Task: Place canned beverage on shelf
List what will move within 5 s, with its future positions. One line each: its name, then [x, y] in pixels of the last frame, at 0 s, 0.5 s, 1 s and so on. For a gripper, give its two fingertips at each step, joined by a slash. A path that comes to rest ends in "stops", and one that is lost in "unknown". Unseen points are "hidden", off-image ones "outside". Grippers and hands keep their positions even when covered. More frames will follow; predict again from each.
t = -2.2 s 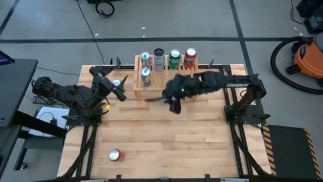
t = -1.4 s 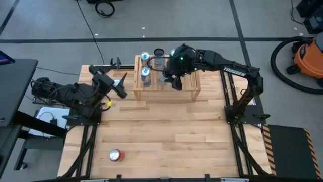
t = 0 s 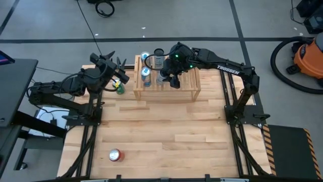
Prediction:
robot's left gripper: [115, 51]/[126, 59] [115, 51]/[126, 59] [115, 51]/[126, 59] [115, 51]/[126, 59] [115, 51]/[126, 59] [115, 51]/[126, 59] [111, 49]/[122, 57] [108, 48]/[119, 56] stops
robot's right gripper: [163, 81]/[163, 72] [161, 80]/[161, 70] [160, 77]/[161, 67] [159, 74]/[159, 63] [159, 74]/[159, 63] [160, 68]/[165, 58] [159, 65]/[167, 57] [159, 63]/[169, 58] [157, 68]/[167, 63] [156, 70]/[166, 65] [157, 72]/[166, 67]

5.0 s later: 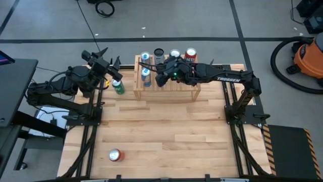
robot's left gripper: [108, 48]/[119, 56] [108, 48]/[119, 56] [108, 48]/[119, 56] [108, 48]/[119, 56] [108, 48]/[119, 56] [108, 48]/[119, 56] [108, 48]/[119, 56] [108, 48]/[119, 56] [107, 47]/[121, 58] [106, 47]/[122, 55] [113, 65]/[125, 71]
robot's right gripper: [157, 72]/[166, 67] [157, 73]/[163, 67] [157, 76]/[161, 68] [158, 73]/[161, 66] [158, 75]/[162, 65] [159, 73]/[163, 63] [162, 67]/[165, 57] [167, 73]/[169, 62] [170, 87]/[170, 74] [179, 107]/[177, 93] [185, 121]/[183, 106]

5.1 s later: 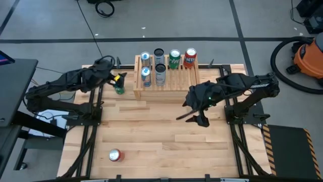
robot's left gripper: [114, 66]/[126, 72] [106, 69]/[119, 74] [107, 74]/[119, 79] [110, 75]/[122, 80] [110, 79]/[122, 83] [110, 80]/[121, 84] [111, 81]/[122, 85] [112, 81]/[123, 86] [111, 82]/[121, 87] [112, 82]/[119, 86] [111, 83]/[118, 88]

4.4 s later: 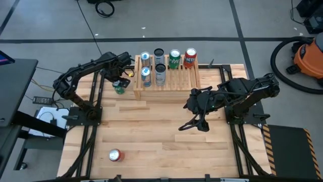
robot's left gripper: [112, 82]/[120, 86] [111, 83]/[118, 87] [111, 86]/[118, 90] [111, 86]/[118, 90] [111, 87]/[116, 90] [111, 85]/[116, 88] [110, 84]/[115, 87] [114, 84]/[118, 88] [118, 85]/[122, 88] stops

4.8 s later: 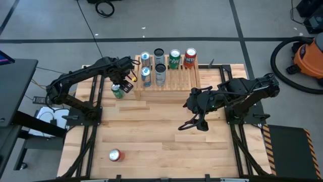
robot's left gripper: [120, 83]/[124, 87] [113, 82]/[122, 89] [112, 82]/[122, 89] [112, 86]/[122, 92] [112, 87]/[122, 93] [113, 86]/[121, 91] [112, 88]/[120, 92] [111, 88]/[119, 93] [110, 89]/[117, 95] [112, 88]/[118, 95] [112, 88]/[118, 95]
robot's right gripper: [185, 123]/[184, 108] [185, 123]/[184, 108] [185, 123]/[184, 108] [185, 123]/[184, 108] [183, 124]/[181, 108] [174, 123]/[172, 106] [169, 120]/[166, 103] [169, 119]/[166, 102] [168, 118]/[165, 100] [169, 118]/[167, 101] [169, 123]/[170, 108]

